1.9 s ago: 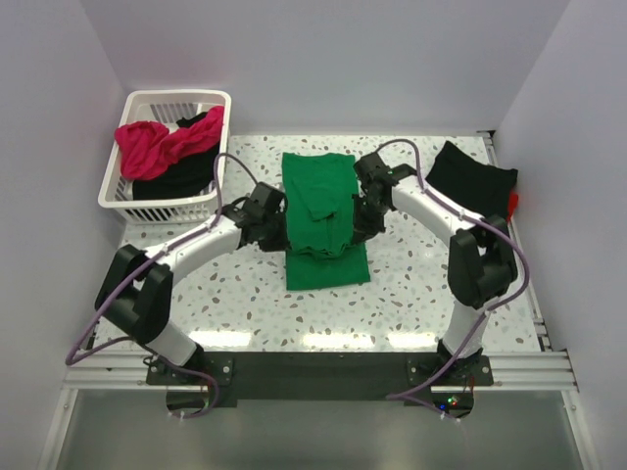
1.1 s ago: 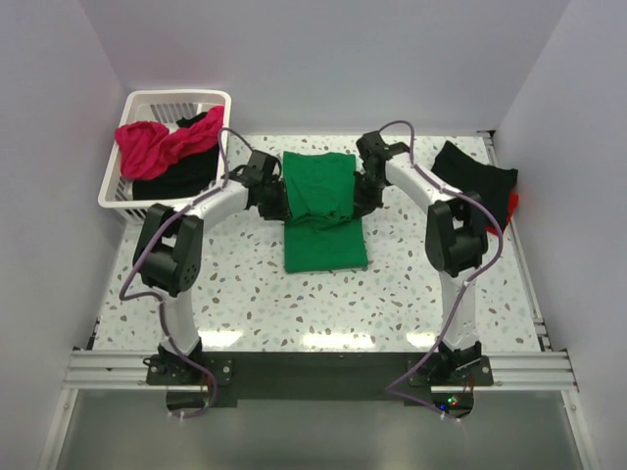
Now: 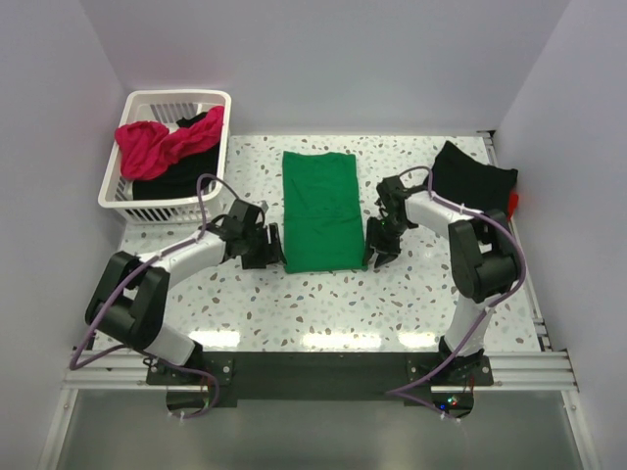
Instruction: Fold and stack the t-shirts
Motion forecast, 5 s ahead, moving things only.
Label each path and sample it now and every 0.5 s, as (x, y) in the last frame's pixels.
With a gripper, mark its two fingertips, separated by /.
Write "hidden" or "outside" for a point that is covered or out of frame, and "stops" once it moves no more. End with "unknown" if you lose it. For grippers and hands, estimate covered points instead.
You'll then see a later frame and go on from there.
green t-shirt: (322, 212) (322, 212) (322, 212) (322, 212) (322, 214) (322, 218) (322, 230) (323, 238) (323, 240) (324, 236) (324, 231)
robot's left gripper: (266, 265)/(285, 262) (271, 267)/(289, 263) (278, 274)/(291, 271) (290, 274)/(294, 273) (290, 274)/(290, 274) (287, 276)/(287, 276) (281, 281)/(281, 281) (279, 284)/(279, 284) (289, 260)/(289, 260) (282, 244)/(283, 244) (281, 221)/(281, 221)
robot's right gripper: (364, 263)/(374, 266) (362, 268)/(369, 270) (365, 271)/(366, 271) (365, 271)/(365, 271) (367, 271)/(367, 271) (369, 271)/(369, 271) (374, 279)/(374, 279) (378, 279)/(378, 279) (372, 243)/(372, 243) (363, 219)/(363, 219) (358, 195)/(358, 195)

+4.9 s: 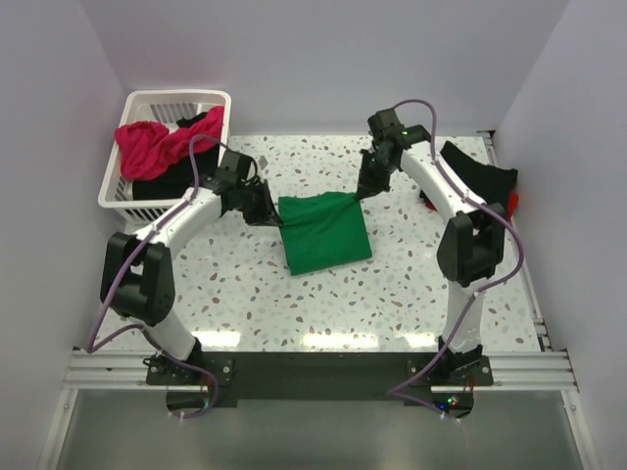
green t-shirt: (324, 232) (323, 224) (319, 217) (319, 217) (319, 217) (319, 217) (319, 217) (319, 217) (338, 208) (408, 185) (429, 172)
robot's left gripper: (281, 223)/(281, 223) (281, 209)/(281, 209) (269, 184)/(290, 174) (268, 214)/(290, 205) (273, 226)/(291, 220) (282, 227)/(287, 225) (287, 227)/(288, 227) (287, 226)/(292, 225) (280, 228)/(292, 224) (275, 237)/(288, 234) (273, 241)/(287, 238)
robot's right gripper: (358, 198)/(358, 198) (355, 188)/(355, 188) (337, 168)/(362, 178) (341, 186)/(366, 193) (343, 198)/(365, 206) (341, 203)/(361, 211) (336, 204)/(353, 212) (335, 216)/(338, 217) (359, 200)/(360, 200) (426, 173)/(427, 173) (445, 157)/(446, 158)

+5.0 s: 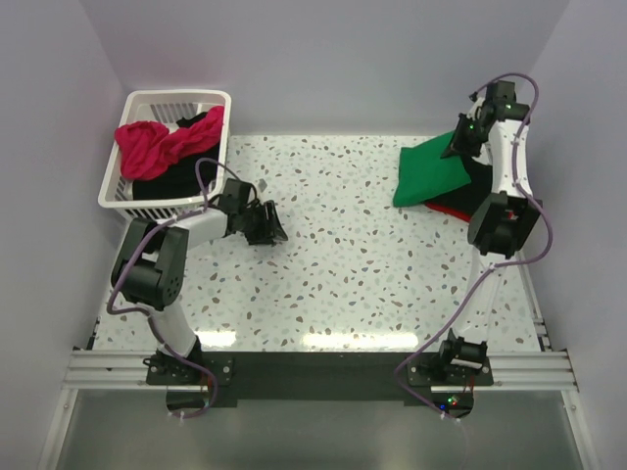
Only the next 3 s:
green t-shirt: (430, 171) (449, 155) (460, 156) (465, 169) (467, 176) stops
robot's left gripper: (273, 241)/(287, 238) (272, 244)/(285, 241) (272, 245)/(285, 241) (270, 243)/(284, 240) (271, 230)/(285, 227) (261, 221)/(276, 218) (243, 225)/(259, 221)
robot's right gripper: (445, 157)/(446, 158) (462, 140)/(463, 141) (477, 142)/(478, 142) (490, 163)/(492, 165) (494, 182)/(527, 195) (434, 187)/(467, 196) (359, 254)/(389, 250)

